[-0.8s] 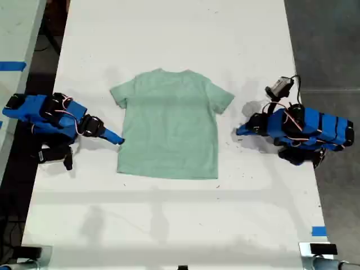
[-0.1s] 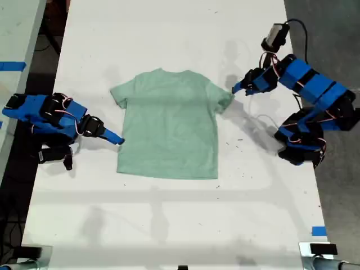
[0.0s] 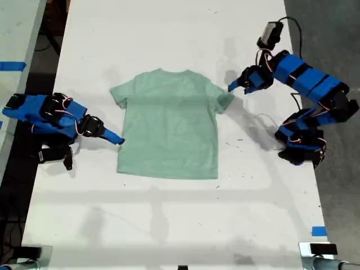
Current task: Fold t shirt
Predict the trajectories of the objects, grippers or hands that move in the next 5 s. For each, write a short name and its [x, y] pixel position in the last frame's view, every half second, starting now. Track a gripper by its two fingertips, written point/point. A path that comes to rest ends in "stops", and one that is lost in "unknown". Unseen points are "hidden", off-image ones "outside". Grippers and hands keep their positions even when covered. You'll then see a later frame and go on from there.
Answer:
robot's right gripper: [243, 88]/[254, 92] [235, 95]/[242, 97] [217, 81]/[218, 81] [182, 103]/[186, 103] [216, 94]/[217, 94] [236, 123]/[236, 123] [237, 125]/[238, 125] stops

